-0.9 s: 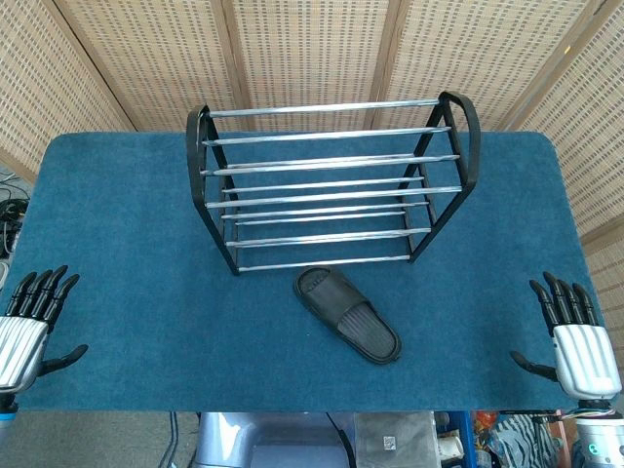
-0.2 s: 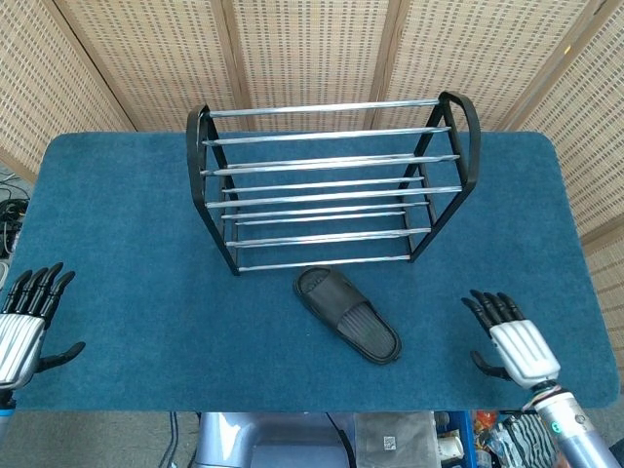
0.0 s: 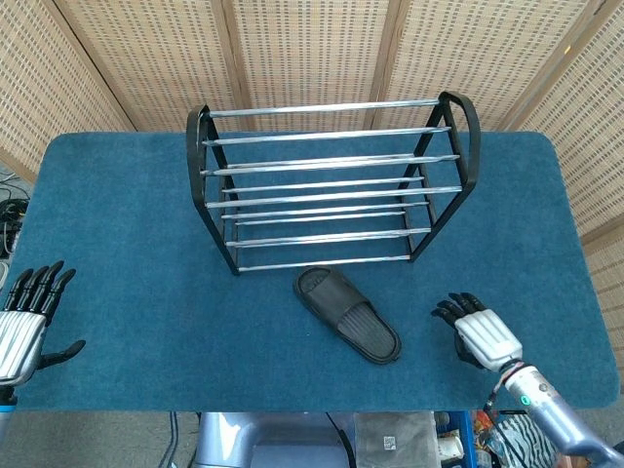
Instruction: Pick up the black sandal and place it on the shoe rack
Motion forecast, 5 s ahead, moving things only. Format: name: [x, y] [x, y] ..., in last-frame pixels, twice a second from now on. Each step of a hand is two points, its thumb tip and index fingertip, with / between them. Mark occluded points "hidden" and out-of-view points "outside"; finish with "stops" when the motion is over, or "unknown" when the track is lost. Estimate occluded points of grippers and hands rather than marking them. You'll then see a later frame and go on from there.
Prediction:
black sandal: [347, 314] [347, 314] [340, 316] [324, 322] [321, 324] [321, 324] [321, 324] [321, 324] [321, 324] [326, 328] [337, 327]
right robot hand: [457, 339]/[432, 313] [430, 341]/[409, 321] [403, 361]/[385, 346] [350, 372]/[335, 367] [327, 374]/[304, 368] [321, 373]/[296, 368] [321, 371]/[299, 365] [320, 371]/[298, 365] [319, 371]/[297, 366] [322, 373]/[306, 373] [335, 373]/[321, 378]

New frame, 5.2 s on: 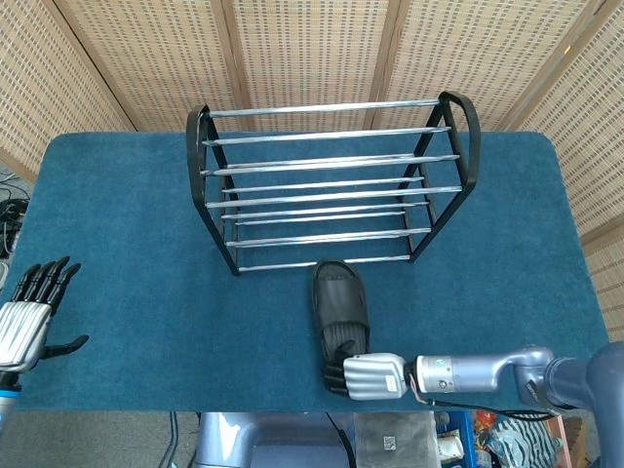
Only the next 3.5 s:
black sandal: [342, 326] [356, 342] [363, 273] [359, 232] [370, 194] [375, 185] [372, 205] [374, 210]
right robot hand: [343, 372]/[328, 378] [365, 392]/[346, 398] [360, 323]/[341, 333] [351, 280]/[331, 292] [354, 239]/[333, 251] [349, 236]/[323, 226] [347, 252]/[321, 238] [370, 254]/[348, 239]

